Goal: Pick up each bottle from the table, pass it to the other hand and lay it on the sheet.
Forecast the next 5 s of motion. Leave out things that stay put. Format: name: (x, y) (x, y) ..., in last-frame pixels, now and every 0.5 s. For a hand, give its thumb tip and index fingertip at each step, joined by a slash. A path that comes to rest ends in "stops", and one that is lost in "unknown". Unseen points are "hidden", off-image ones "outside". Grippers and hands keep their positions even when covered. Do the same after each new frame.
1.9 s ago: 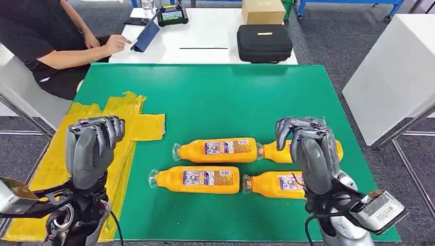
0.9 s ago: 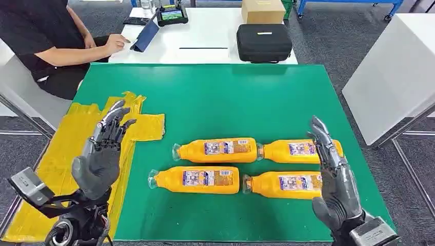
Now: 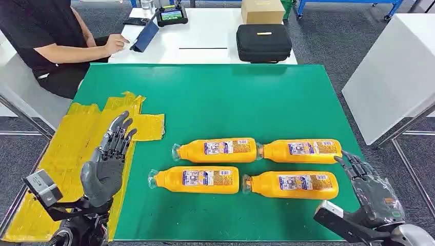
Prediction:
orange juice bottle: (292, 185) (292, 185) (292, 185) (292, 185) (292, 185) (290, 185) (285, 185) (279, 188) (274, 191) (286, 185) (321, 167)
orange juice bottle: (196, 179) (196, 179) (196, 179) (196, 179) (196, 179) (195, 179) (193, 179) (188, 179) (184, 180) (181, 180) (180, 180)
black smartphone: (137, 21) (137, 21) (137, 21) (137, 21) (137, 21) (136, 21) (131, 22) (120, 24) (114, 29) (117, 32) (120, 30)
left robot hand: (88, 165)/(127, 113) (92, 160)/(133, 109) (96, 154)/(136, 106) (100, 151)/(141, 105) (105, 148)/(146, 103) (109, 147)/(150, 103) (111, 146)/(153, 104) (113, 145)/(155, 103) (114, 142)/(156, 100) (117, 141)/(150, 98) (126, 145)/(137, 103)
right robot hand: (326, 204)/(335, 157) (323, 201)/(324, 163) (313, 206)/(308, 177) (315, 206)/(310, 176) (317, 206)/(313, 176) (314, 204)/(311, 174) (306, 201)/(303, 171) (298, 200)/(296, 173) (291, 201)/(291, 176) (293, 199)/(294, 171) (305, 189)/(307, 157)
human hand on the left: (122, 46)/(129, 42) (111, 37)/(116, 41) outside outside outside (109, 47)/(115, 46) (120, 25)/(129, 21) (111, 29)/(124, 26) (106, 34)/(122, 33) (109, 36)/(124, 37) (113, 33)/(126, 34)
human hand on the right: (94, 43)/(92, 50) (111, 32)/(118, 37) (113, 39)/(121, 32) (114, 38)/(122, 31) (116, 38)/(123, 30) (116, 36)/(123, 29) (114, 33)/(121, 30) (107, 34)/(114, 36) (103, 37)/(110, 41) (105, 38)/(112, 41) (108, 35)/(114, 39)

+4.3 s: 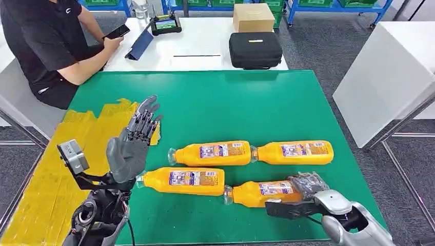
orange juice bottle: (272, 192) (307, 175) (341, 157) (330, 130) (254, 103) (176, 107) (139, 121) (133, 130) (133, 133) (129, 136) (121, 140)
black smartphone: (116, 33) (119, 31) (121, 28) stops
left robot hand: (114, 139)/(155, 97) (122, 143)/(142, 101) (130, 147)/(129, 106) (149, 155)/(139, 107) (173, 159)/(165, 99) (175, 145)/(162, 92) (169, 145)/(156, 89) (166, 150)/(153, 108) (165, 153)/(152, 119) (136, 157)/(130, 119) (119, 158)/(117, 123)
right robot hand: (288, 203)/(288, 177) (300, 193)/(302, 162) (312, 183)/(315, 148) (293, 164)/(304, 132) (236, 145)/(256, 116) (187, 153)/(197, 108) (167, 162)/(169, 119) (165, 170)/(164, 127) (165, 175)/(165, 130) (184, 179)/(186, 135) (205, 180)/(206, 139)
human hand on the left: (107, 38)/(123, 38) (111, 34)/(125, 35) (115, 30)/(128, 33) (117, 28)/(129, 31) (114, 28)/(130, 31) stops
human hand on the right: (104, 39)/(111, 42) (107, 36)/(113, 40) (109, 34)/(115, 38) stops

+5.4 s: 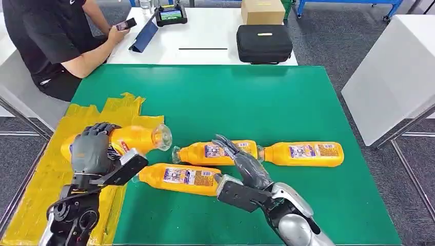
orange juice bottle: (114, 143) (145, 142) (141, 121) (162, 109) (155, 102) (154, 100) (155, 102) (155, 102) (143, 90) (134, 76) (125, 62)
orange juice bottle: (177, 179) (177, 179) (177, 179) (177, 179) (177, 179) (177, 179) (177, 179) (177, 179) (177, 184) (181, 187) (187, 189)
black smartphone: (124, 25) (123, 25) (123, 25) (122, 25) (123, 25) (127, 26) (129, 29) (127, 32) (126, 35) stops
left robot hand: (121, 158)/(118, 126) (148, 155)/(139, 118) (139, 146)/(122, 111) (139, 141)/(124, 110) (134, 129)/(120, 104) (118, 123)/(103, 97) (100, 126)/(88, 99) (92, 131)/(82, 104) (87, 130)/(77, 104) (84, 129)/(75, 104) (82, 128)/(74, 104)
right robot hand: (216, 177)/(213, 140) (207, 193)/(203, 159) (204, 196)/(205, 166) (205, 196)/(211, 166) (203, 193)/(211, 163) (197, 190)/(205, 159) (190, 191)/(198, 161) (183, 195)/(190, 169) (188, 201)/(195, 173) (197, 204)/(204, 178) (205, 206)/(214, 183)
human hand on the left: (115, 26)/(130, 30) (119, 26)/(130, 29) (119, 26)/(129, 29) (120, 26)/(128, 29) (121, 25)/(130, 28) (126, 28)/(133, 27) (129, 51)/(136, 49) (128, 92)/(139, 96) (121, 83)/(132, 89) (122, 67)/(132, 70) (124, 49)/(133, 49)
human hand on the right: (109, 32)/(116, 37) (109, 32)/(116, 37) (109, 32)/(116, 37) (109, 32)/(116, 37) (110, 32)/(116, 36) (112, 31)/(118, 36) (113, 33)/(120, 34) (115, 38)/(122, 31) (114, 40)/(120, 33) outside outside

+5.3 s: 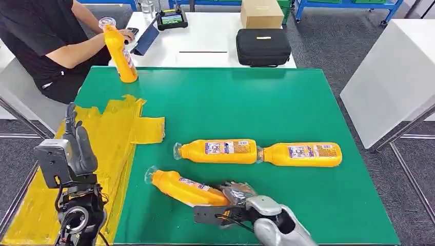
orange juice bottle: (190, 191) (188, 196) (187, 201) (186, 205) (186, 203) (193, 191) (204, 171) (216, 151) (229, 130) (201, 108) (172, 104)
black smartphone: (128, 35) (127, 30) (125, 24) (124, 20) (127, 26) (128, 29) stops
left robot hand: (81, 128)/(73, 104) (82, 126)/(74, 101) (83, 124)/(75, 99) (83, 123)/(74, 97) (78, 122)/(69, 97) (80, 124)/(74, 100) (87, 126)/(86, 105) (94, 128)/(97, 110) (126, 136)/(124, 105) (161, 142)/(155, 93) (160, 133)/(144, 90)
right robot hand: (211, 208)/(220, 187) (210, 204)/(215, 178) (208, 200)/(210, 168) (204, 200)/(202, 164) (185, 217)/(184, 181) (186, 213)/(188, 177) (199, 193)/(207, 159) (212, 174)/(226, 141) (225, 155)/(241, 122) (207, 136)/(214, 99) (180, 133)/(187, 96)
human hand on the left: (126, 39)/(134, 36) (123, 34)/(131, 32) (119, 29)/(129, 27) (117, 25)/(128, 25) (119, 29)/(131, 30) stops

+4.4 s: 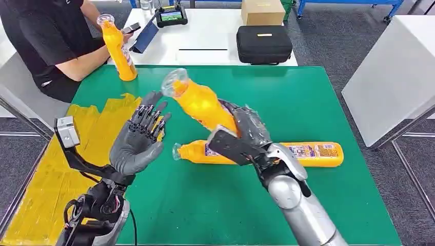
orange juice bottle: (207, 110) (178, 101) (147, 115) (132, 127) (116, 143) (118, 152) (92, 148) (80, 145) (91, 148) (108, 165) (122, 183)
black smartphone: (129, 29) (129, 29) (128, 28) (128, 28) (122, 26) (102, 24) (96, 25) (90, 24) (88, 23) (91, 27) (90, 33)
left robot hand: (161, 144)/(158, 93) (162, 133)/(144, 92) (154, 130)/(142, 85) (149, 134)/(139, 90) (133, 149)/(125, 121) (134, 160)/(126, 128) (118, 153)/(96, 124) (109, 149)/(80, 123) (116, 157)/(99, 129) (136, 176)/(133, 143) (150, 186)/(147, 150)
right robot hand: (212, 138)/(219, 101) (185, 130)/(193, 94) (160, 144)/(164, 105) (145, 155)/(148, 117) (130, 171)/(135, 133) (136, 183)/(133, 138) (161, 171)/(166, 130) (191, 159)/(199, 122) (214, 153)/(223, 116) (221, 154)/(230, 119) (234, 158)/(245, 123)
human hand on the left: (122, 30)/(133, 33) (122, 30)/(133, 33) (122, 29)/(133, 32) (122, 29)/(133, 32) (116, 28)/(127, 31) (99, 20)/(107, 26) (90, 53)/(97, 59) (85, 72)/(90, 79) (81, 69)/(85, 75) (75, 67)/(81, 73) (76, 80)/(82, 88)
human hand on the right: (109, 26)/(117, 31) (109, 26)/(117, 31) (109, 26)/(117, 31) (109, 26)/(117, 31) (107, 30)/(116, 33) (91, 21)/(100, 27) (91, 17)/(99, 26) (88, 14)/(97, 25) (86, 13)/(95, 25) (90, 17)/(99, 28) (91, 23)/(99, 34)

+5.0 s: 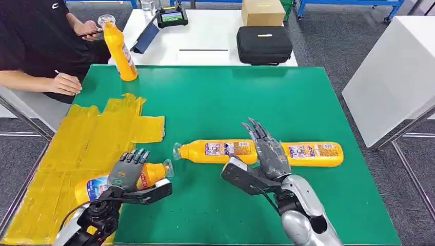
orange juice bottle: (122, 183) (123, 182) (124, 182) (101, 164) (78, 95) (83, 64) (89, 60) stops
orange juice bottle: (302, 154) (302, 154) (302, 154) (302, 154) (302, 154) (302, 154) (302, 154) (300, 153) (300, 144) (301, 127) (302, 110)
black smartphone: (90, 33) (91, 39) (91, 45) (91, 43) (88, 30) (89, 19) stops
left robot hand: (151, 187)/(148, 151) (138, 177)/(127, 140) (126, 166)/(106, 130) (81, 150)/(47, 111) (65, 142)/(30, 103) (64, 138)/(30, 100) (63, 138)/(29, 99) (62, 138)/(29, 100) (73, 140)/(46, 101) (94, 143)/(75, 103) (115, 146)/(104, 104)
right robot hand: (231, 157)/(242, 123) (275, 169)/(292, 129) (319, 181)/(343, 136) (347, 183)/(367, 144) (334, 162)/(349, 129) (312, 157)/(323, 128) (301, 161)/(310, 135) (299, 164)/(308, 140) (302, 158)/(308, 132) (307, 146)/(310, 114) (313, 134)/(312, 96)
human hand on the left: (75, 77)/(82, 86) (87, 117)/(89, 127) (98, 157)/(96, 169) (85, 151)/(75, 167) (77, 106)/(83, 118) (87, 84)/(99, 93) (94, 80)/(105, 88) stops
human hand on the right: (91, 22)/(99, 33) (89, 28)/(97, 39) (86, 34)/(94, 44) (87, 32)/(95, 43) (85, 19)/(94, 30) (84, 11)/(93, 21) stops

